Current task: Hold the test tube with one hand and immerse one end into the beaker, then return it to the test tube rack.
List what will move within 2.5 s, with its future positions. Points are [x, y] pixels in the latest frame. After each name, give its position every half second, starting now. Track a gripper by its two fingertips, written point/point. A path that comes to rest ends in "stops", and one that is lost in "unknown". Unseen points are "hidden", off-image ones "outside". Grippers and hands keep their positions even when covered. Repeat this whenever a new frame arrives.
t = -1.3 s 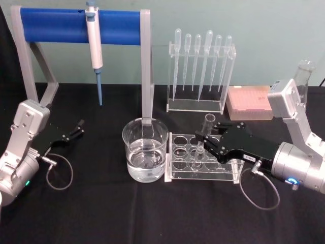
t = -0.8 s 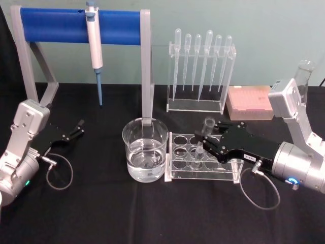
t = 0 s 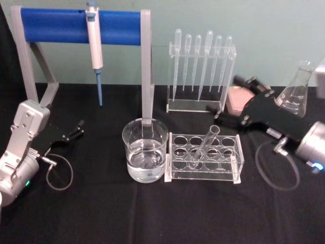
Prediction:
robot's right gripper: [214, 103]/[242, 78] [272, 108]/[308, 93] [276, 117]/[313, 104] stops

